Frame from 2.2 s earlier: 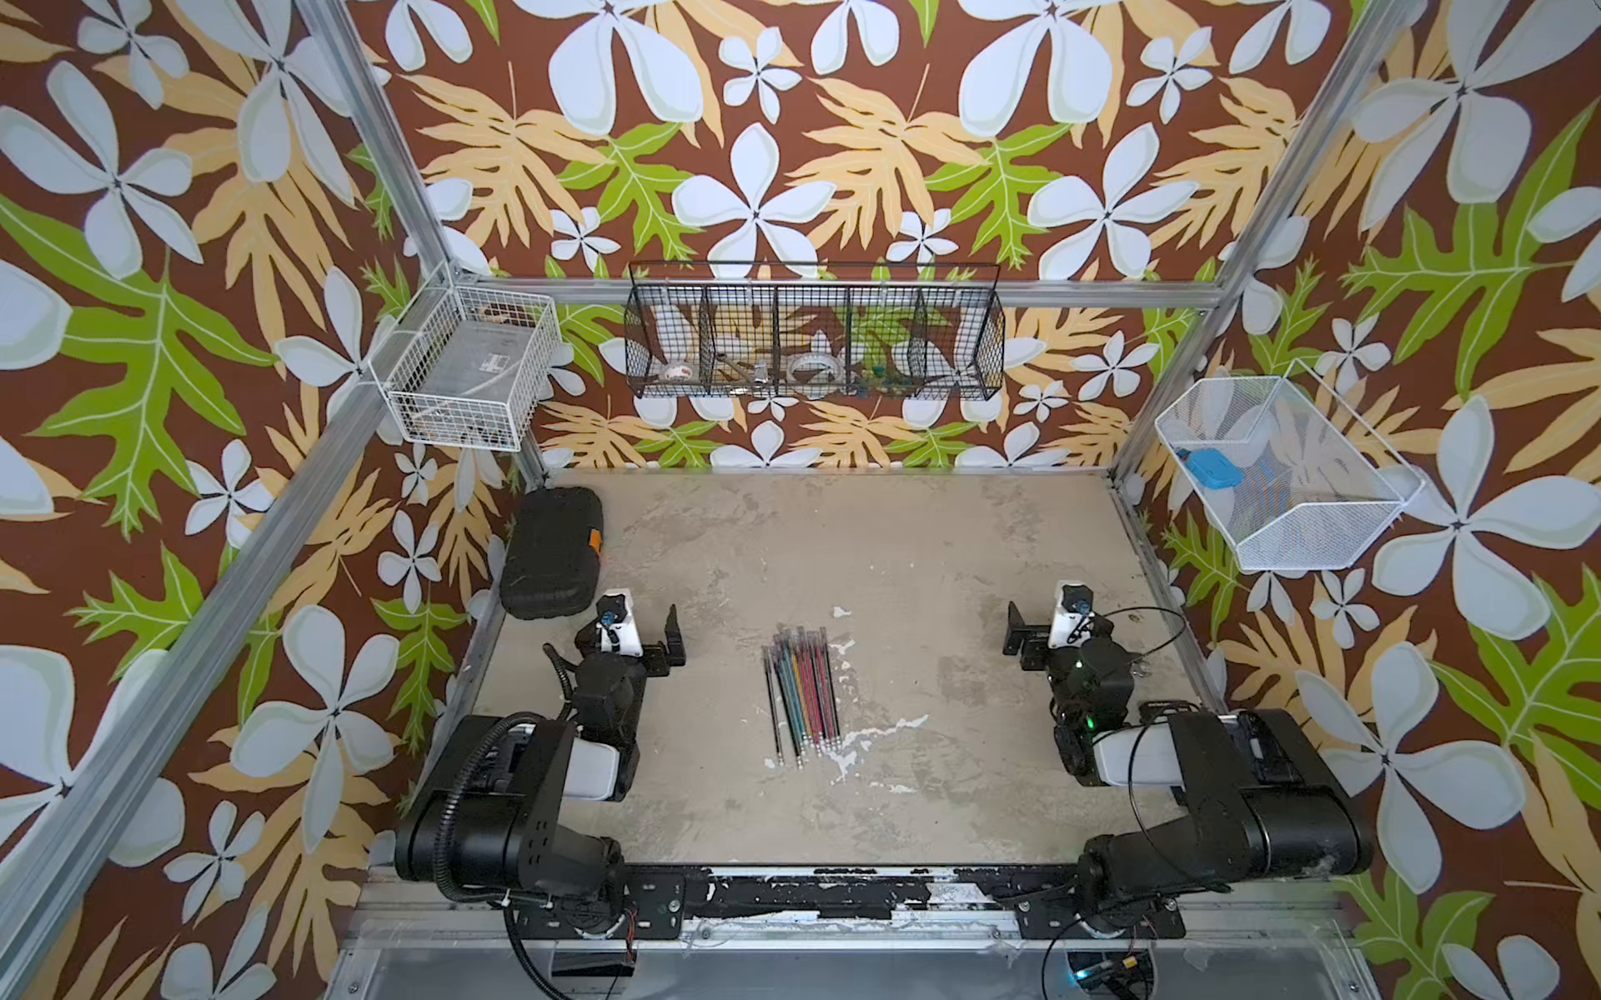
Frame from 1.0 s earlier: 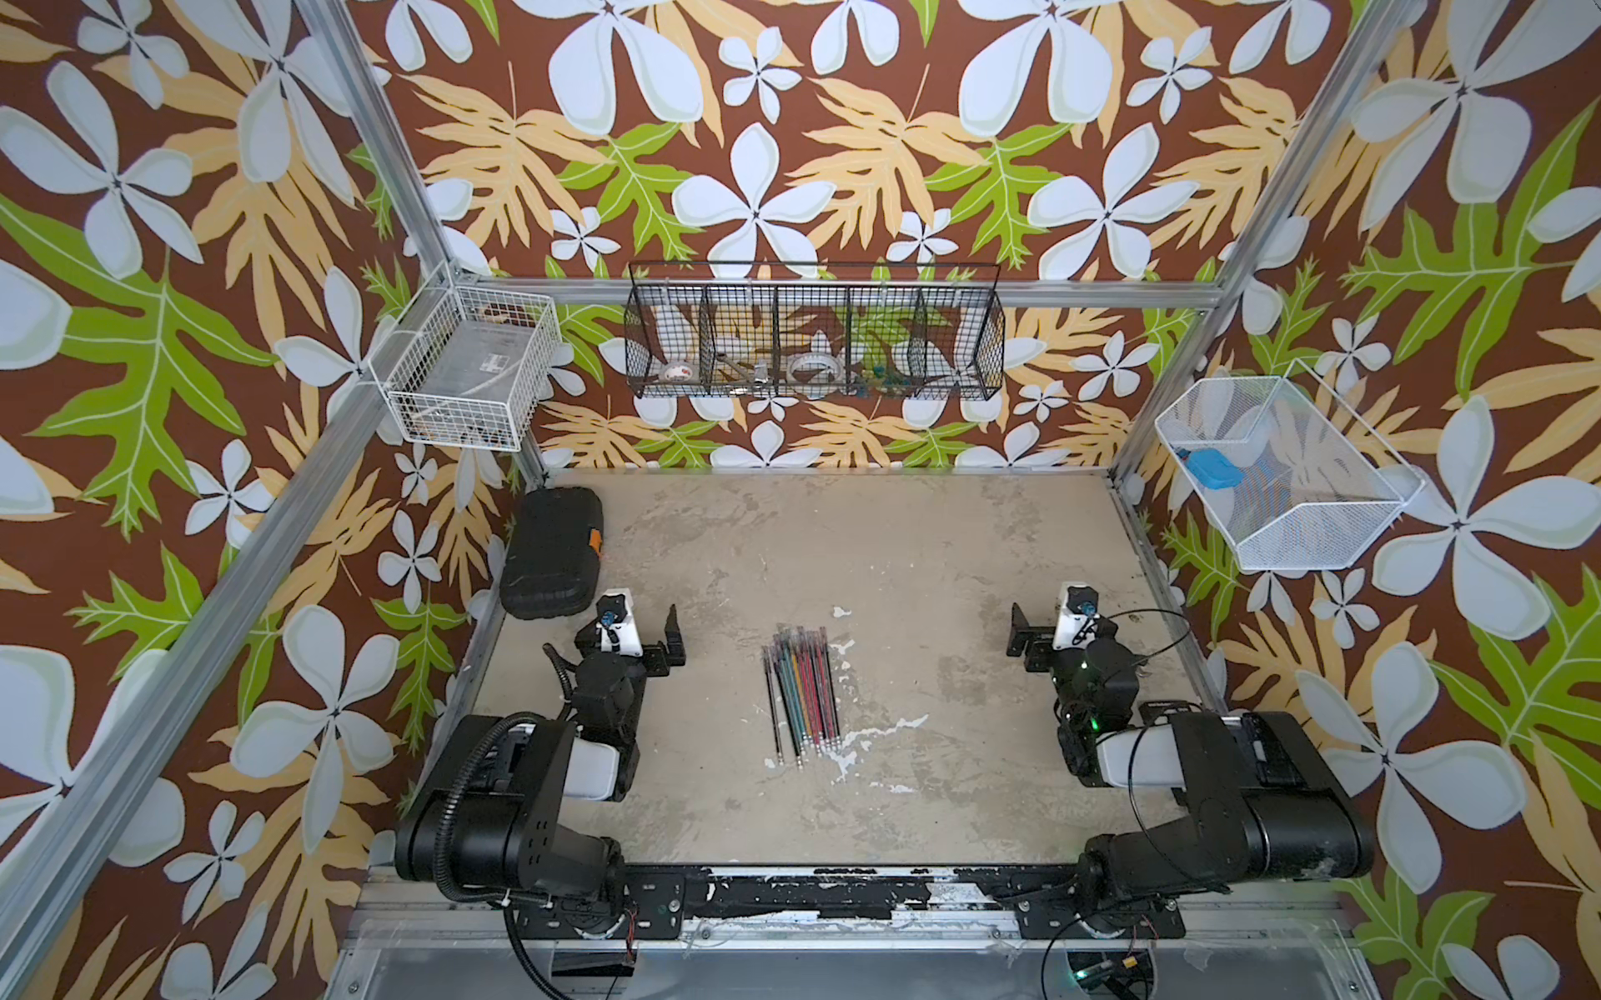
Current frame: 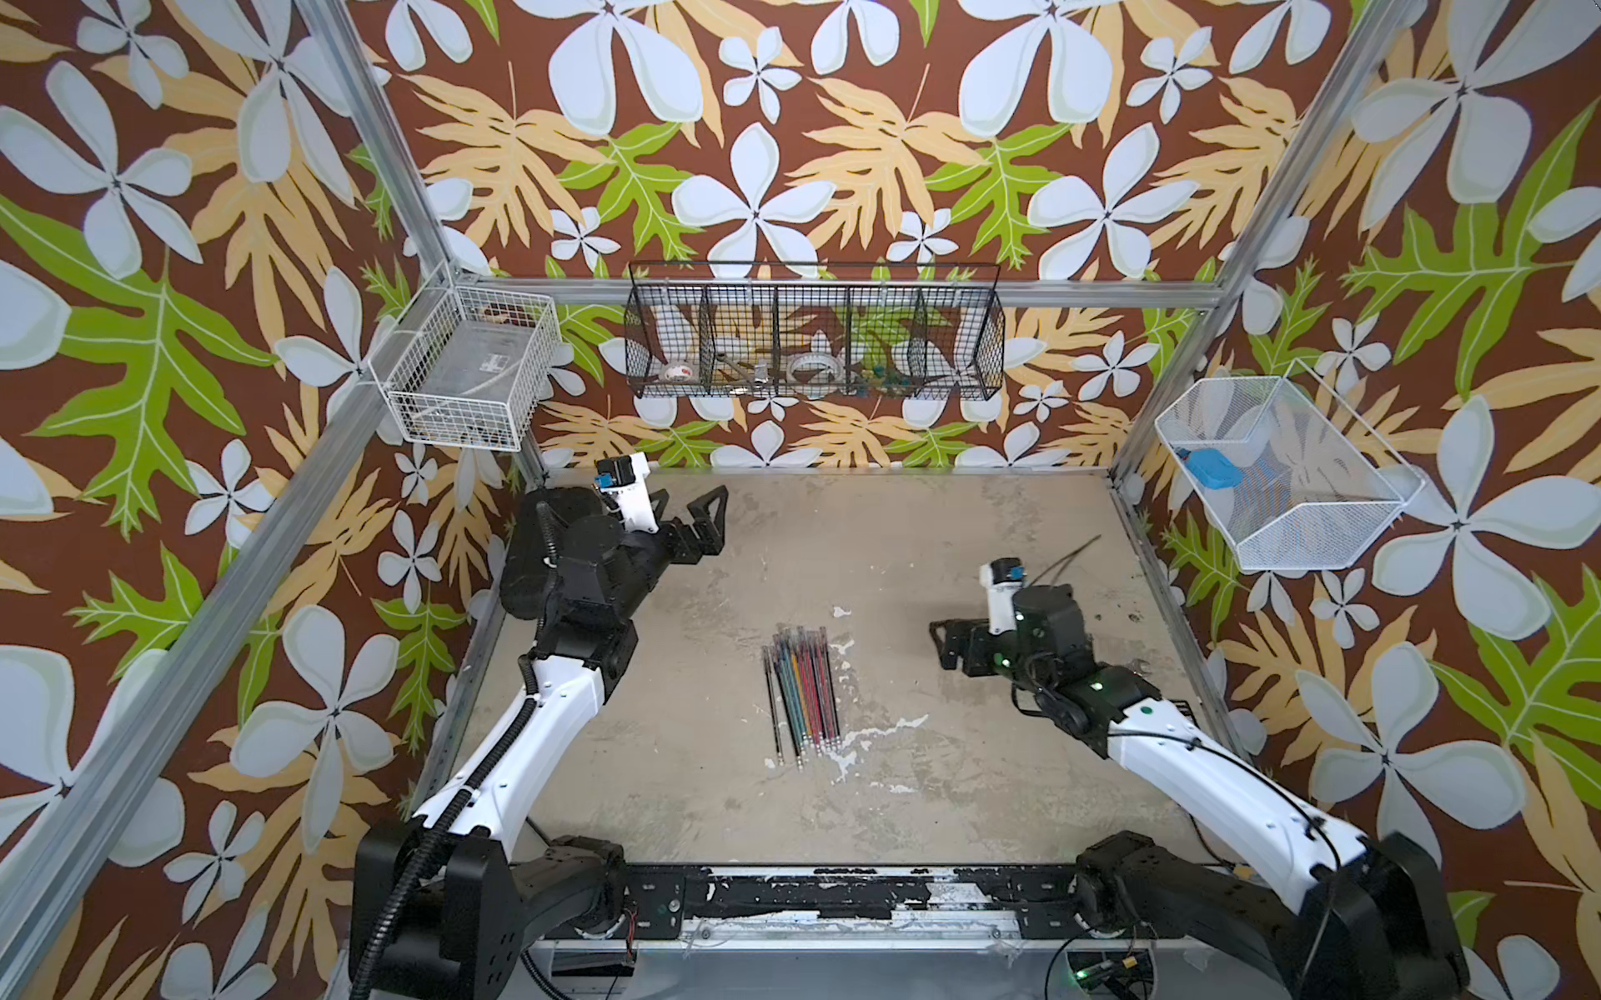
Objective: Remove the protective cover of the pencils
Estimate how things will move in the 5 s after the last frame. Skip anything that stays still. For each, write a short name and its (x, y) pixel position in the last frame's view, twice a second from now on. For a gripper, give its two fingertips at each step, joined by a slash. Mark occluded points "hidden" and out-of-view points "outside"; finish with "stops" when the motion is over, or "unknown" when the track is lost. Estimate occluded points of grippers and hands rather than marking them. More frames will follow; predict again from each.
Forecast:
dark pencil: (831, 687) (831, 687) (831, 687) (831, 687) (831, 687) (834, 687) (843, 686) (876, 680) (923, 670) (945, 659) (930, 644)
clear grey pencil cap: (823, 637) (823, 637) (823, 637) (823, 637) (823, 637) hidden hidden hidden hidden (960, 599) (954, 584)
robot's left gripper: (667, 493)/(722, 490) (689, 537)/(726, 515) (758, 531)/(790, 522) (760, 537)/(788, 527) (760, 537)/(789, 527) (760, 537)/(789, 527) (760, 538)/(789, 528) (761, 540)/(789, 529) (854, 588)/(884, 591) (920, 638)/(937, 648) (919, 645)/(933, 653)
robot's right gripper: (935, 626)/(986, 624) (839, 628)/(862, 621) (822, 632)/(841, 628) (824, 632)/(838, 629) (828, 633)/(843, 629) (822, 636)/(838, 632) (840, 637)/(853, 634) (874, 624)/(875, 624) (962, 606)/(964, 606) (961, 579)/(962, 579) (952, 568)/(953, 569)

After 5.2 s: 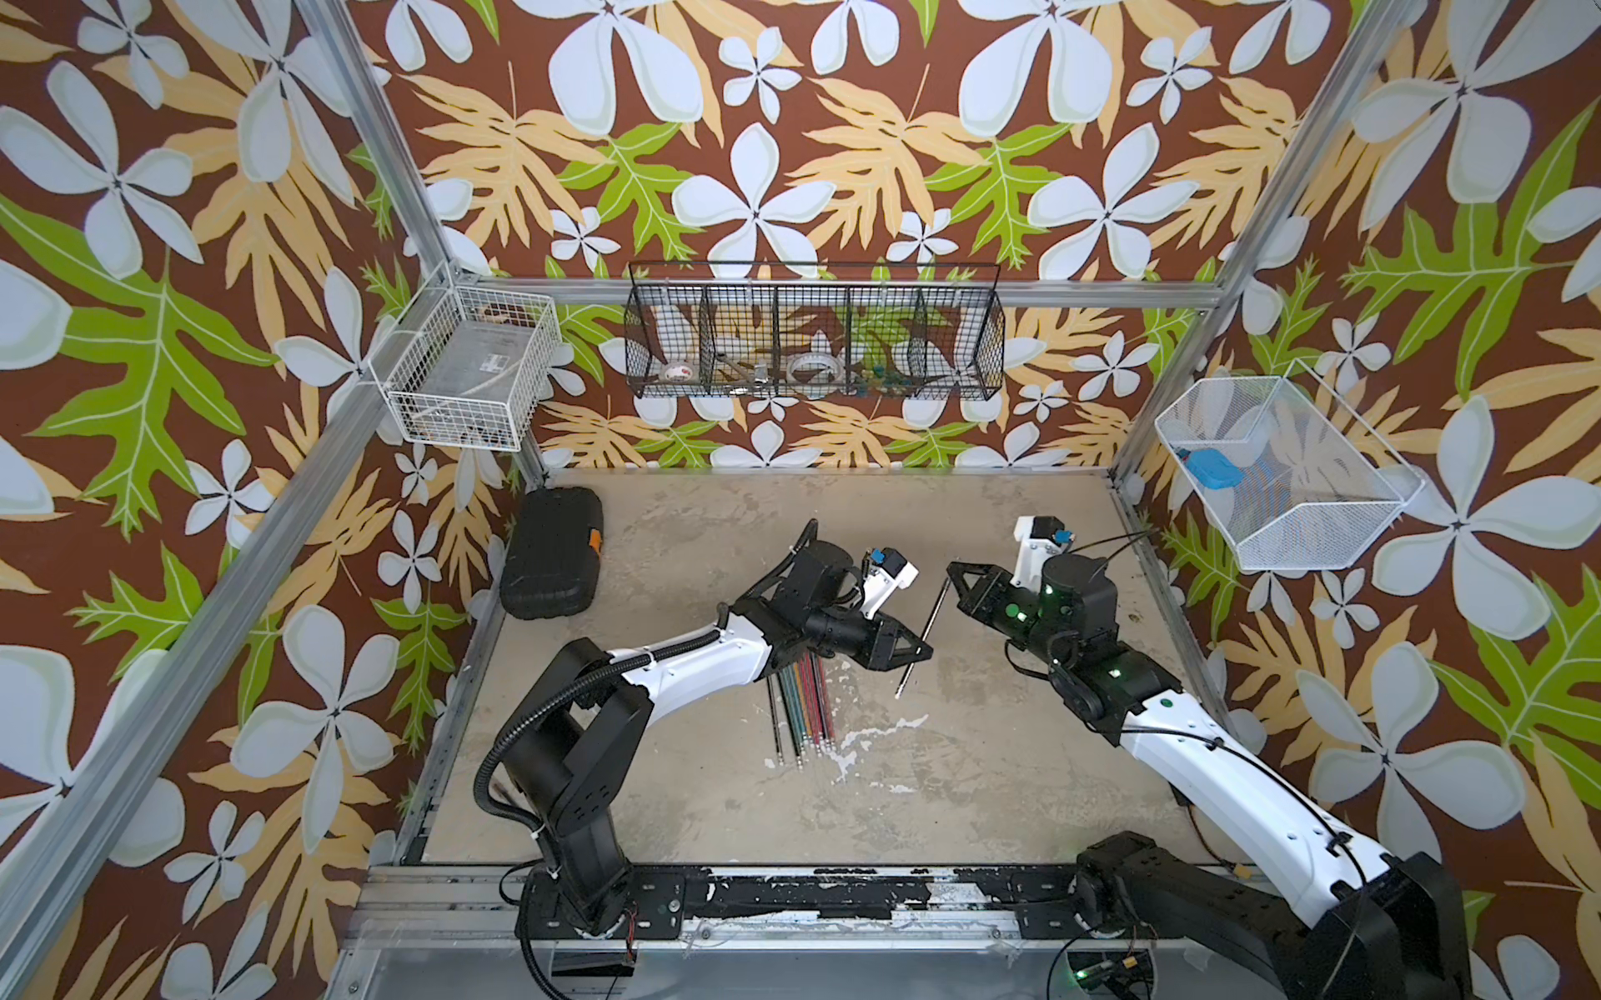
clear grey pencil cap: (951, 577) (947, 571) (937, 578) (937, 584) (943, 580) (953, 572) (980, 542) (992, 587) hidden hidden hidden
robot's right gripper: (951, 567)/(952, 568) (950, 557)/(960, 563) (935, 573)/(947, 577) (931, 580)/(943, 585) (937, 577)/(938, 577) (954, 567)/(955, 569) (978, 539)/(979, 540) (995, 580)/(997, 581) (996, 608)/(999, 609) (986, 609)/(1000, 611) (980, 610)/(997, 613)

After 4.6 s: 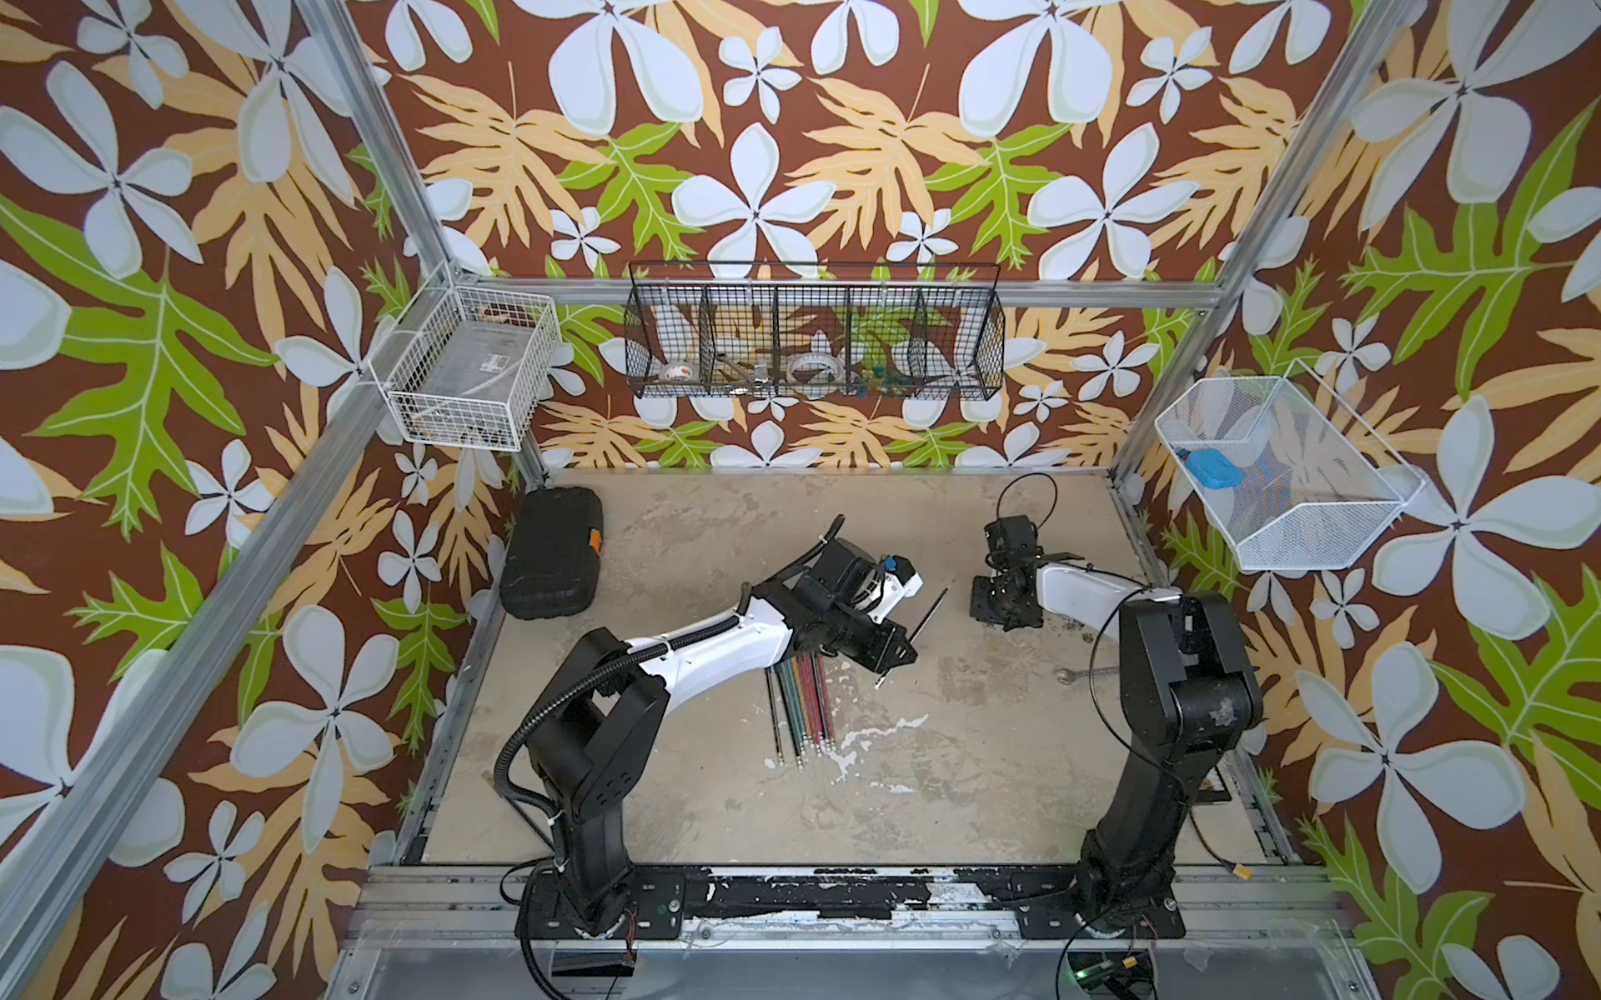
dark pencil: (913, 635) (913, 635) (896, 637) (897, 610) (883, 589) stops
robot's left gripper: (912, 655)/(915, 657) (911, 655)/(915, 657) (892, 659)/(896, 661) (895, 625)/(899, 626) (874, 600)/(881, 602) (864, 600)/(876, 604) (829, 545)/(839, 547) (818, 500)/(830, 501) (808, 490)/(819, 491) stops
robot's right gripper: (984, 610)/(1001, 612) (980, 610)/(997, 612) (998, 601)/(1020, 604) (1004, 651)/(1025, 653) (995, 650)/(1014, 652) (991, 652)/(1011, 654) (960, 660)/(976, 660) (847, 639)/(858, 636) (808, 634)/(824, 630) (816, 640)/(832, 636) (825, 642)/(840, 639)

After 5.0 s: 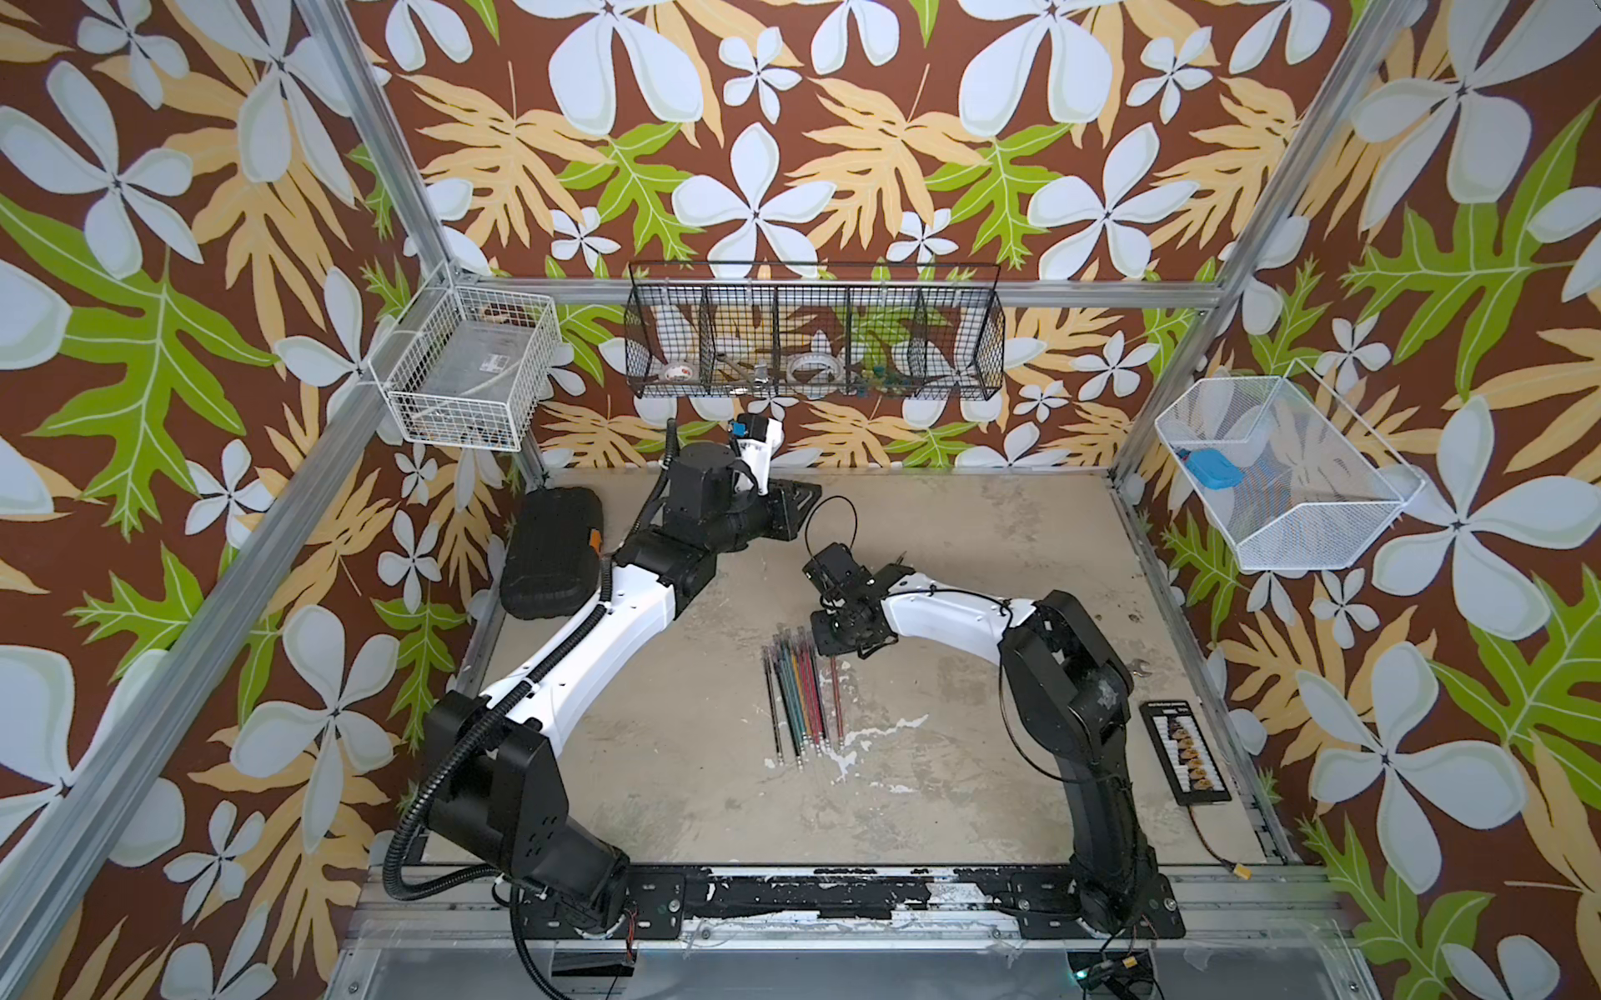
red pencil: (836, 687) (853, 682) (886, 671) (939, 649) (965, 641) (972, 642) (968, 637) (971, 623) (971, 623) (972, 623) (952, 599)
robot's left gripper: (808, 488)/(819, 489) (807, 489)/(818, 490) (838, 510)/(851, 512) (962, 629)/(973, 636) (962, 639)/(973, 646) (959, 634)/(971, 642) (958, 636)/(970, 644) (956, 639)/(967, 647) (957, 640)/(967, 646) stops
robot's right gripper: (825, 642)/(840, 639) (836, 642)/(842, 641) (887, 605)/(889, 605) (977, 574)/(979, 574) (995, 563)/(996, 564) (1007, 574)/(1009, 574) (999, 567)/(1000, 568) (1007, 559)/(1008, 559) (1010, 569)/(1011, 570) (1014, 567)/(1015, 568) (1009, 552)/(1036, 574)

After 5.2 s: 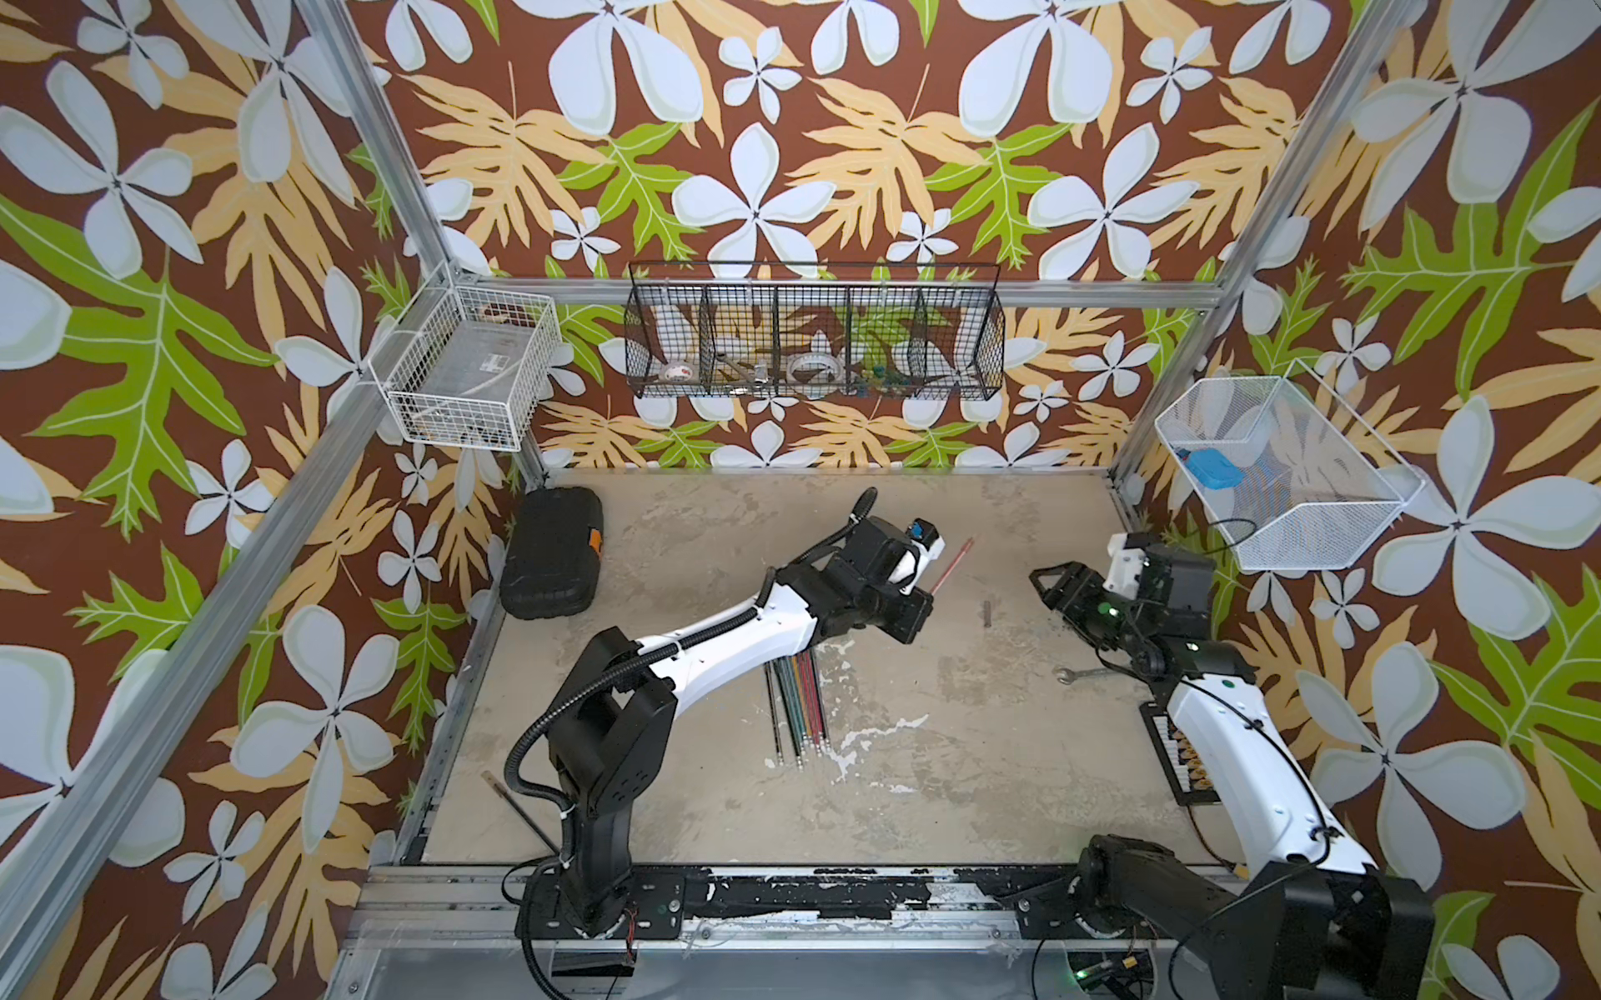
red pencil: (938, 585) (886, 542) (890, 588) (921, 610) (938, 627) (938, 632) (938, 632) (938, 632) stops
clear pinkish pencil cap: (966, 545) (911, 500) (918, 549) (952, 578) (971, 593) (973, 597) (973, 597) (973, 594) (979, 583) (997, 568) (1013, 590)
robot's left gripper: (927, 609)/(931, 612) (869, 571)/(873, 573) (877, 616)/(880, 619) (909, 641)/(913, 643) (923, 659)/(926, 661) (923, 660)/(927, 662) (923, 660)/(927, 663) (923, 661)/(927, 664) (923, 655)/(927, 658) stops
robot's right gripper: (1031, 573)/(1055, 596) (1018, 639)/(1037, 658) (1014, 656)/(1032, 670) (993, 624)/(1005, 633) (981, 591)/(987, 599) (979, 585)/(983, 593) (978, 585)/(981, 591) (973, 586)/(973, 588) (974, 577)/(974, 579) (993, 552)/(994, 554) (1021, 589)/(1024, 590)

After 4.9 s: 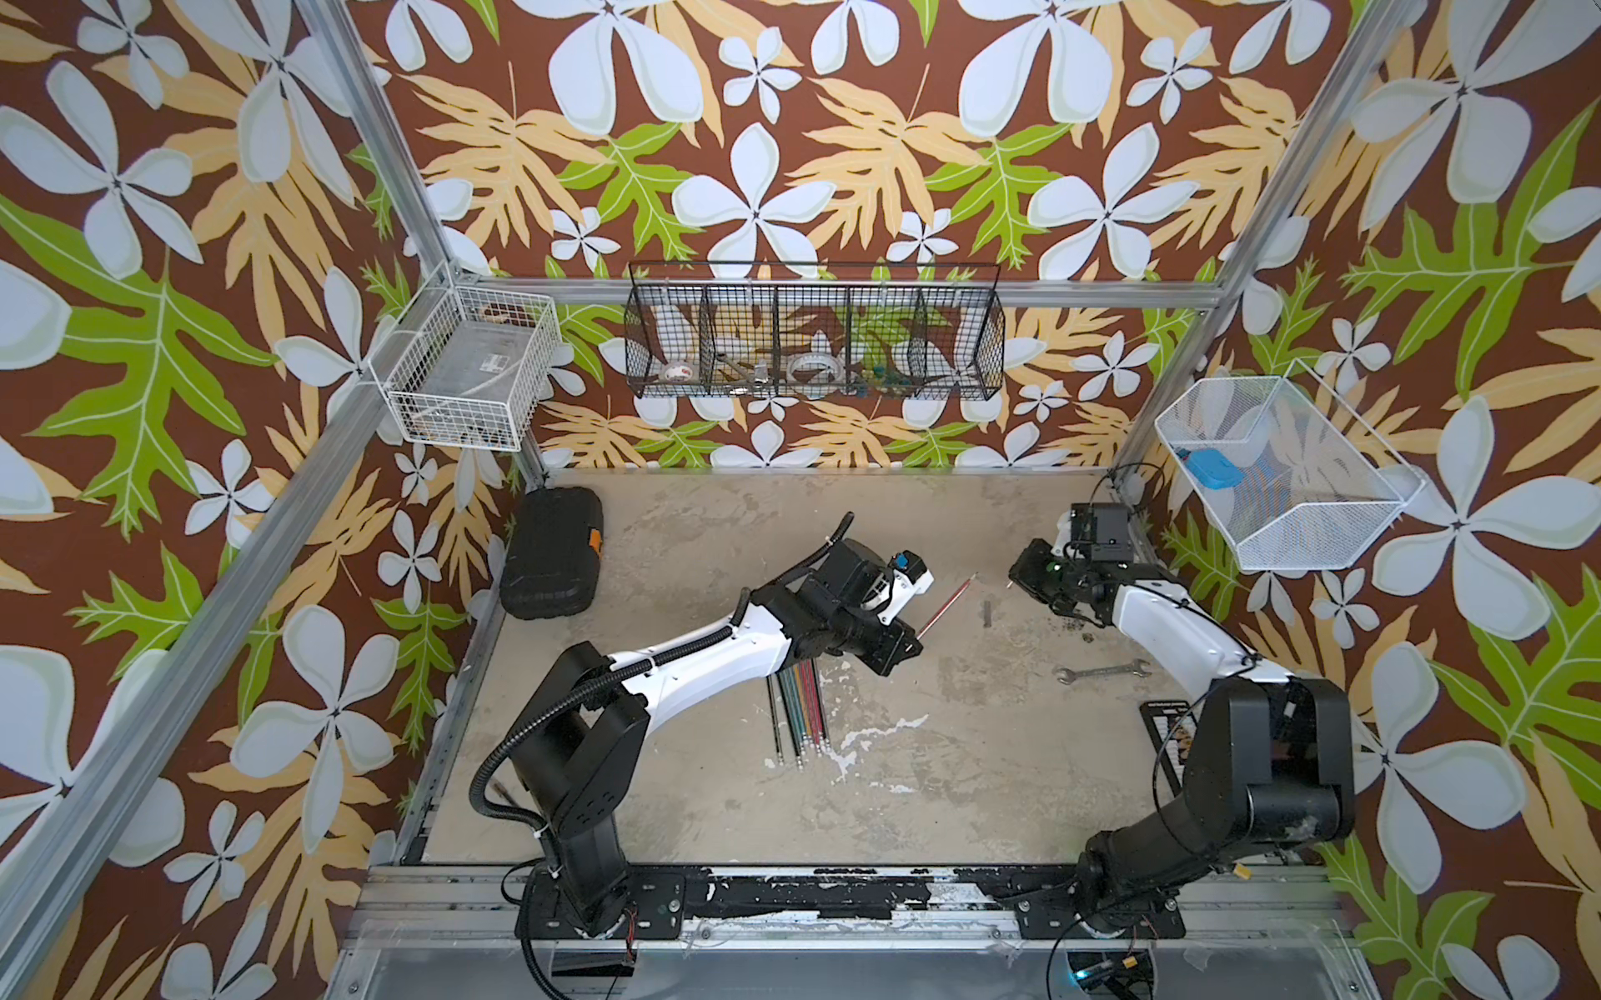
red pencil: (933, 620) (933, 619) (933, 618) (933, 618) (932, 618) (919, 611) (886, 592) (873, 587) stops
clear pinkish pencil cap: (1013, 575) (1006, 611) stops
robot's left gripper: (917, 648)/(920, 650) (914, 646)/(918, 649) (913, 647)/(917, 650) (913, 647)/(917, 650) (914, 647)/(917, 650) (903, 641)/(907, 643) (876, 610)/(880, 611) (863, 590)/(867, 591) (859, 594)/(864, 596) (862, 594)/(871, 599) (871, 580)/(879, 583)
robot's right gripper: (1015, 569)/(1018, 571) (1013, 613)/(1017, 614) (996, 613)/(999, 614) (996, 613)/(1002, 615) (993, 610)/(1003, 615) (997, 605)/(1007, 610) (1003, 673)/(1014, 676) stops

